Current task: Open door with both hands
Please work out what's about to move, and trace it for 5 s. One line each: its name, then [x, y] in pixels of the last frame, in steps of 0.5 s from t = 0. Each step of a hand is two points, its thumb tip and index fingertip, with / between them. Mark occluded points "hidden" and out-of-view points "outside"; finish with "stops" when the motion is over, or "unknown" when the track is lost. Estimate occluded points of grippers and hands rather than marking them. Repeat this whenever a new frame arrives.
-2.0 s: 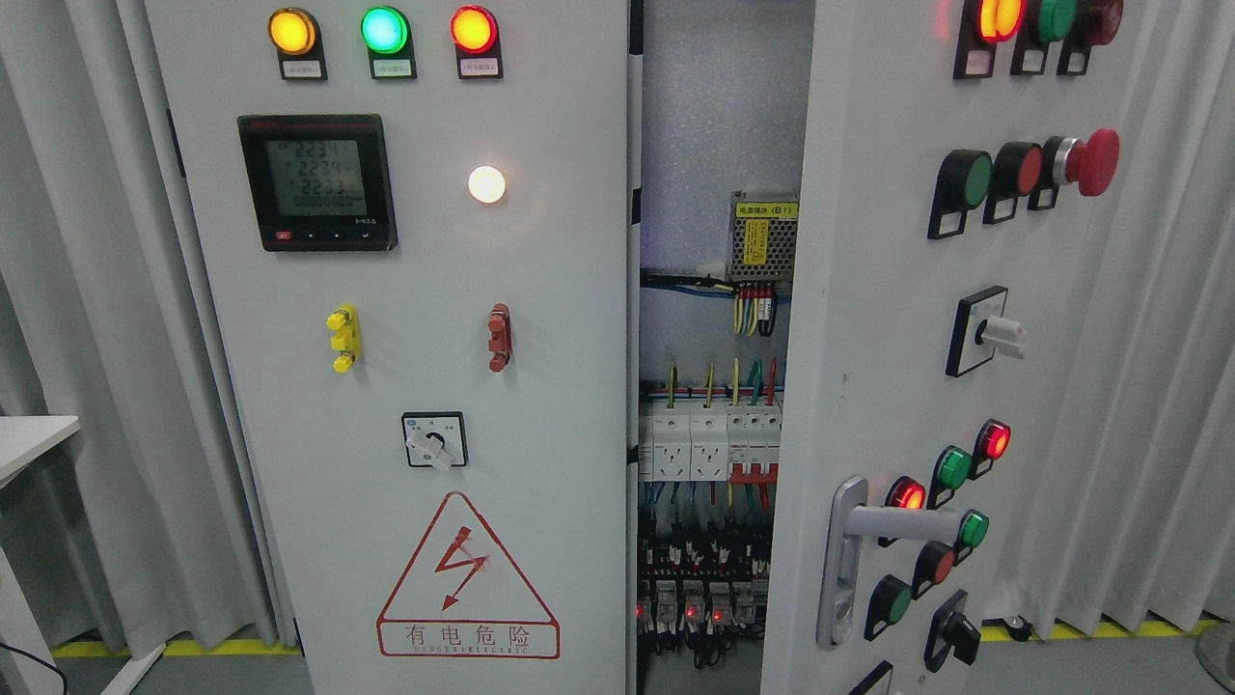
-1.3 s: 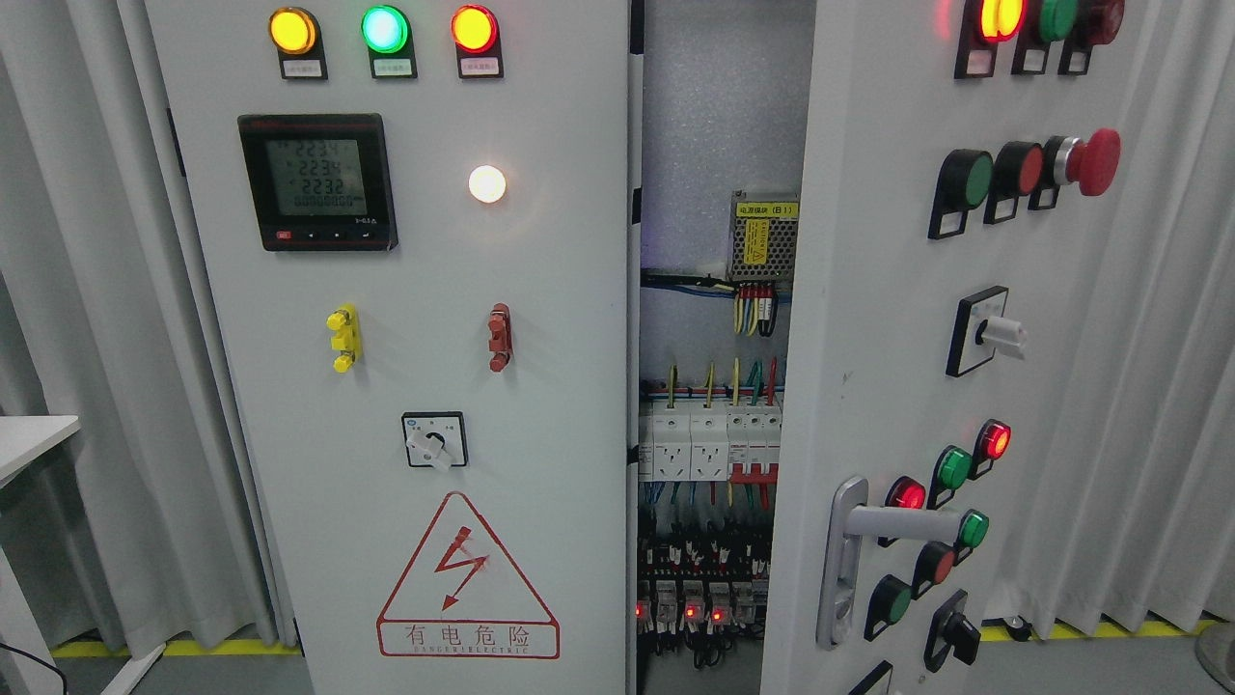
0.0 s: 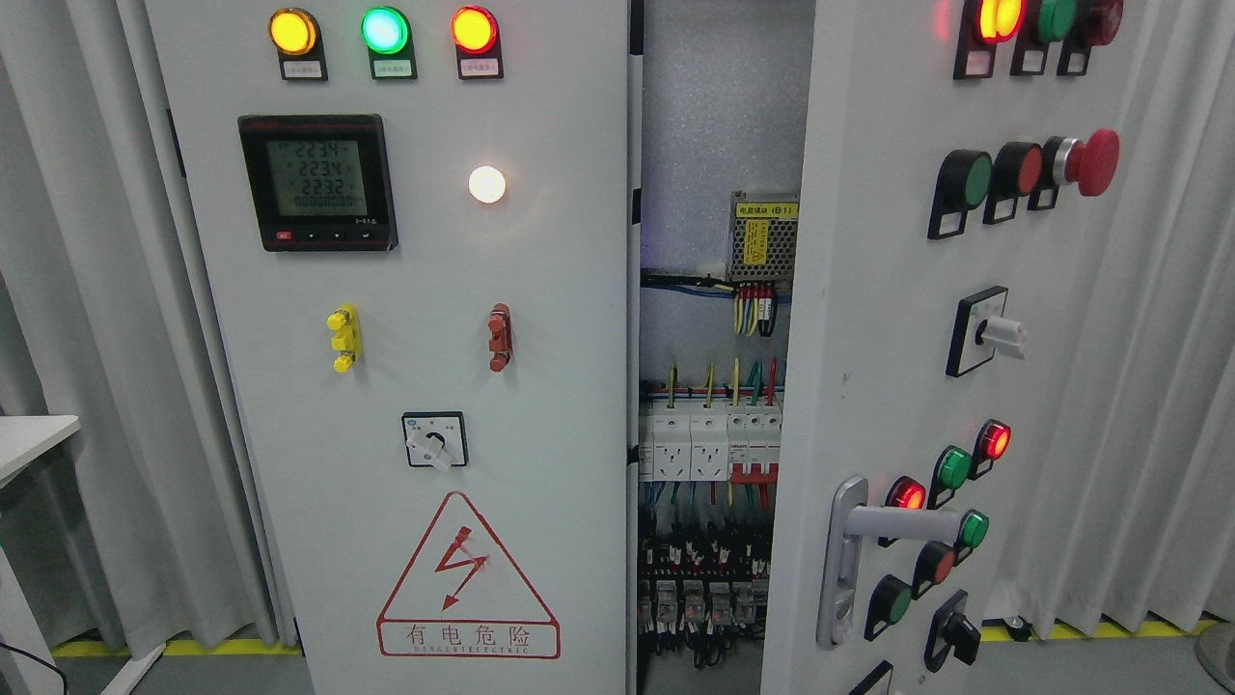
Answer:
left robot hand: outside outside outside outside [436, 610]/[542, 612] [447, 493]/[569, 498] [477, 359]/[613, 372] [512, 271]/[661, 291] [531, 190]/[697, 204] [603, 160]/[768, 185] [694, 128]/[841, 174]

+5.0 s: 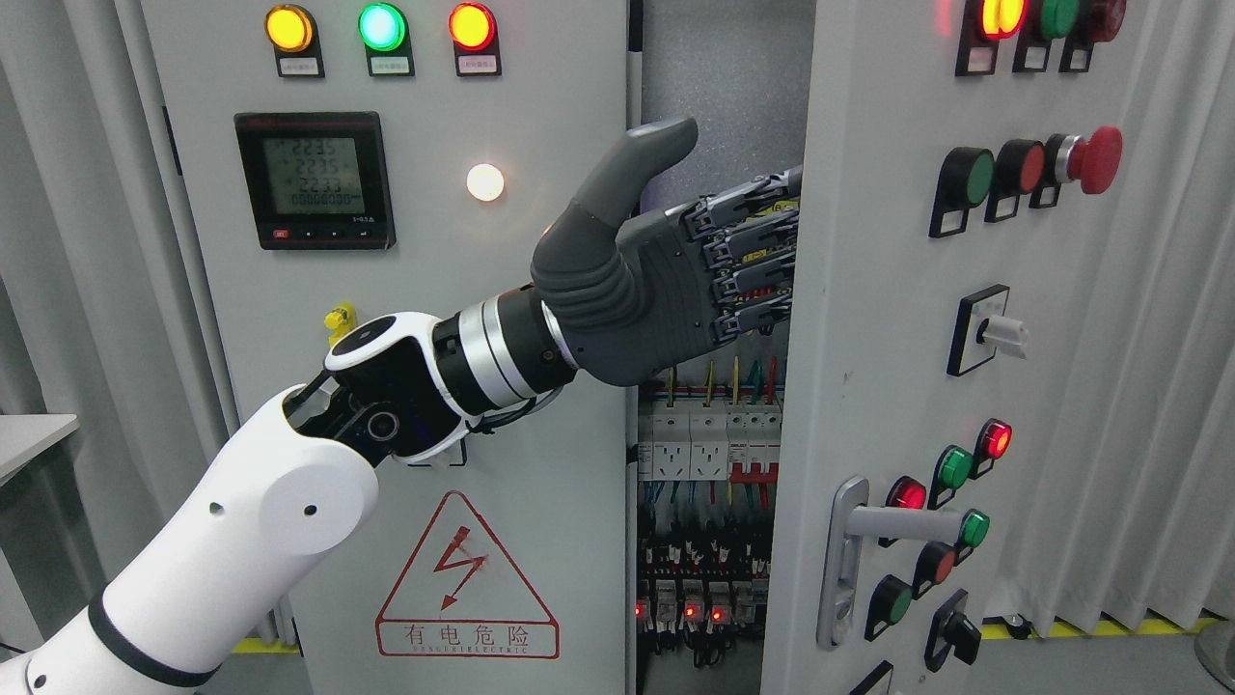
gray cabinet door with handle and push buttons: [930, 324] [938, 324] [967, 324] [1014, 331] [1069, 341] [1102, 364] [1125, 381] [1136, 390] stops
left robot hand: [695, 127]/[841, 174] [758, 185]/[872, 243] [812, 237]/[930, 297] [870, 269]/[997, 338] [945, 267]/[1077, 346] [1042, 275]/[1176, 356] [1132, 281]/[1228, 364] [1178, 284]/[1233, 369] [1191, 288]/[1233, 373] [1199, 288]/[1233, 372] [1217, 266]/[1233, 348]

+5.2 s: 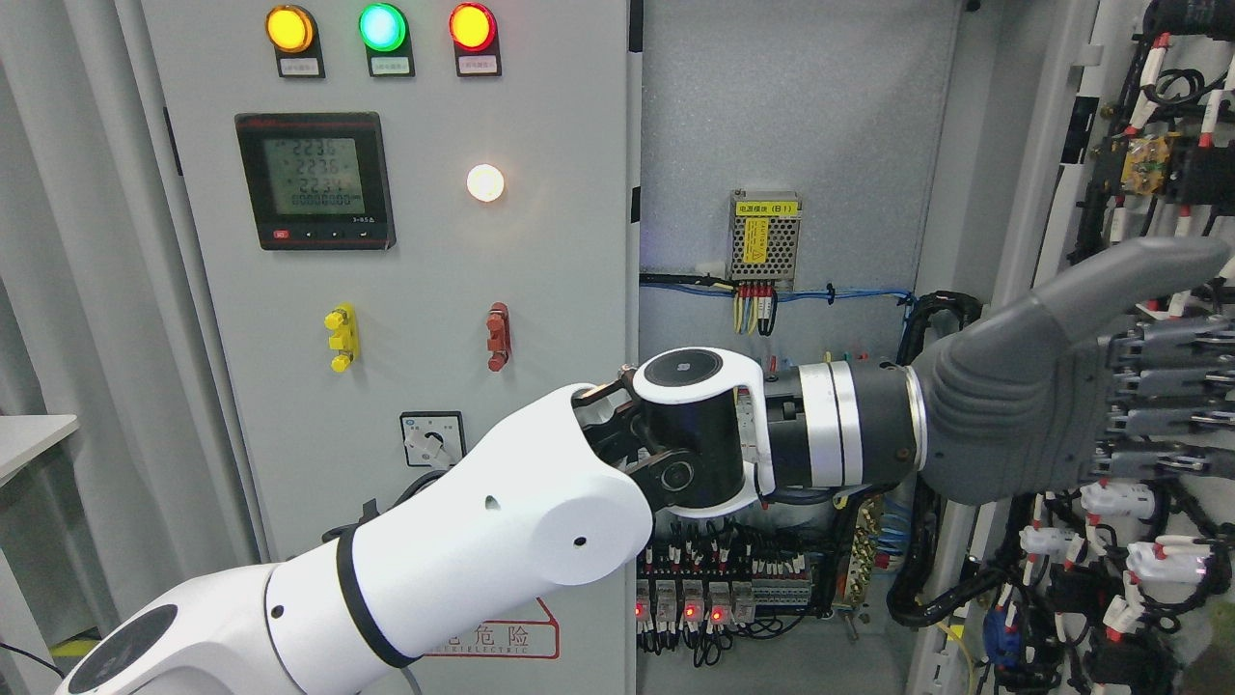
left robot hand: [1227, 251]/[1233, 332] [1051, 330]/[1110, 391] [874, 409]/[984, 450] outside outside outside outside outside outside outside outside
right robot hand: outside outside outside outside outside outside outside outside [827, 665]/[756, 616] [813, 556]/[741, 470] [790, 425]/[732, 359]

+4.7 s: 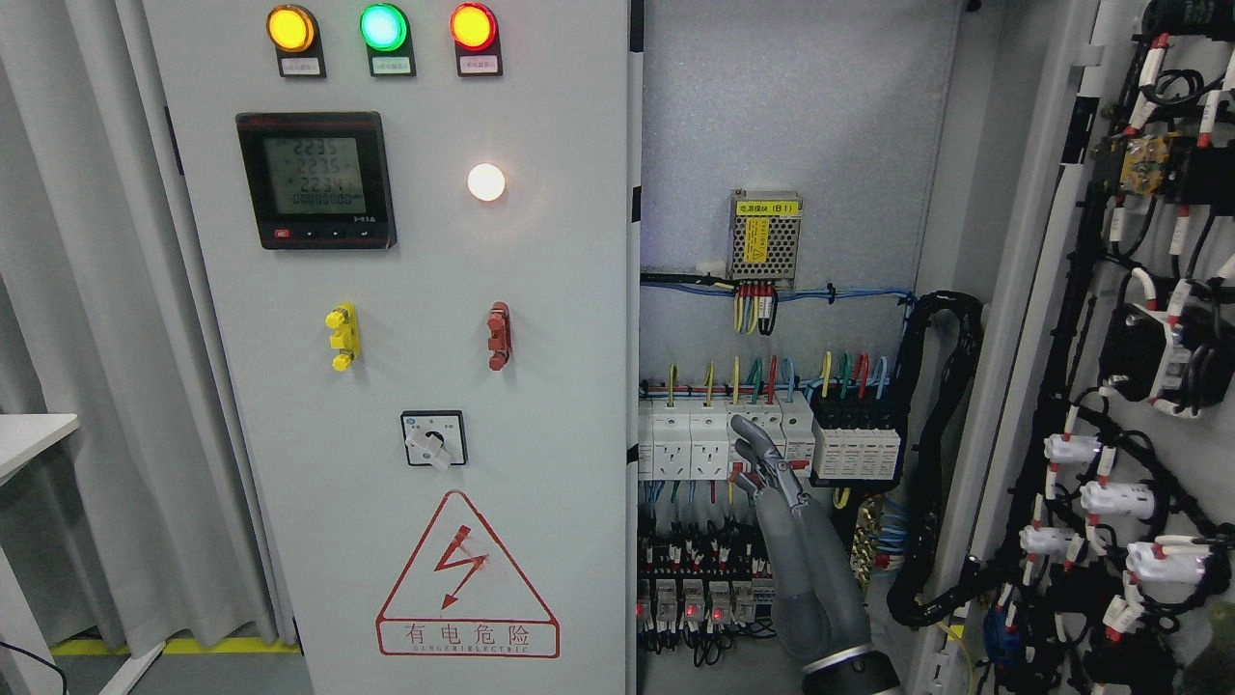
right robot hand: [809, 502]/[735, 419] [778, 371]/[729, 317] [755, 344]/[703, 304] [732, 317]/[676, 290] [712, 292]/[652, 277] [700, 275]/[641, 265] [689, 269]/[627, 260] [691, 265]/[624, 258] [692, 260]/[622, 255] [692, 263]/[618, 262] [692, 266]/[616, 268]

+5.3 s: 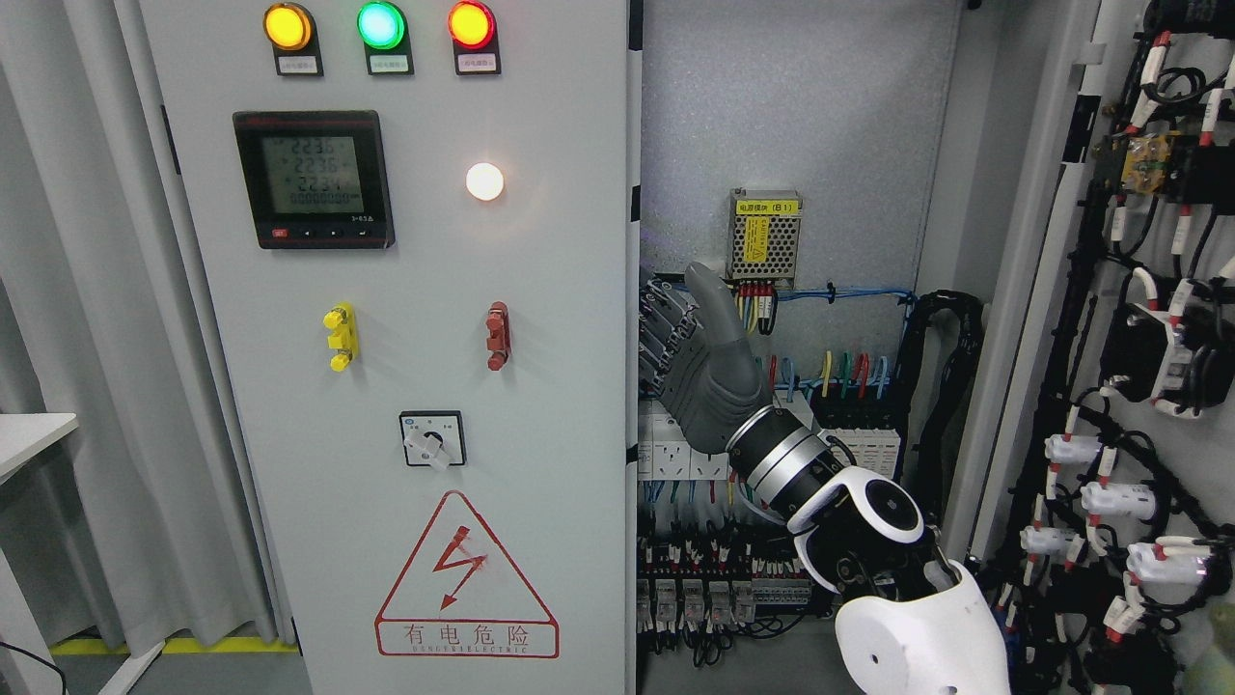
gray cabinet door with meter and warning sign: [428, 326] [428, 326] [425, 326] [425, 326] [424, 326] [412, 326] [375, 325] [266, 323] [203, 324] [140, 326] [139, 326]
right robot hand: [693, 266]/[616, 268] [700, 263]/[621, 263] [700, 263]/[618, 265] [702, 263]/[618, 264] [706, 264]/[620, 263] [705, 270]/[610, 261] [699, 278]/[593, 261] [684, 292]/[578, 278] [647, 328]/[534, 306] [610, 363]/[491, 334] [542, 446]/[407, 424]

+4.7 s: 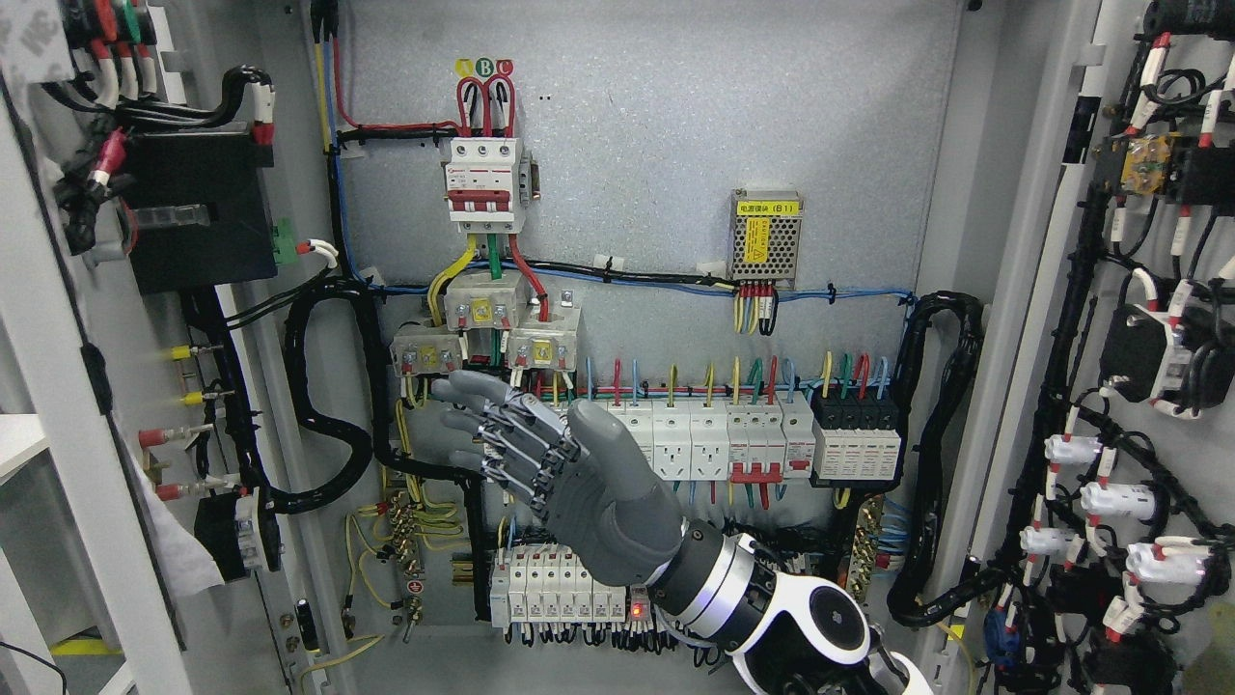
gray cabinet door with meter and warning sign: [139, 326] [139, 326] [139, 326] [139, 326] [138, 326] [126, 348] [117, 364] [114, 370] stops
right robot hand: [575, 405]/[448, 378] [518, 475]/[378, 455] [463, 537]/[313, 524] [408, 586]/[255, 579] [356, 633]/[203, 631] [324, 642]/[172, 648] [289, 635]/[143, 644] [256, 637]/[109, 652] [223, 642]/[74, 663] [191, 652]/[43, 676] [161, 670]/[20, 692]

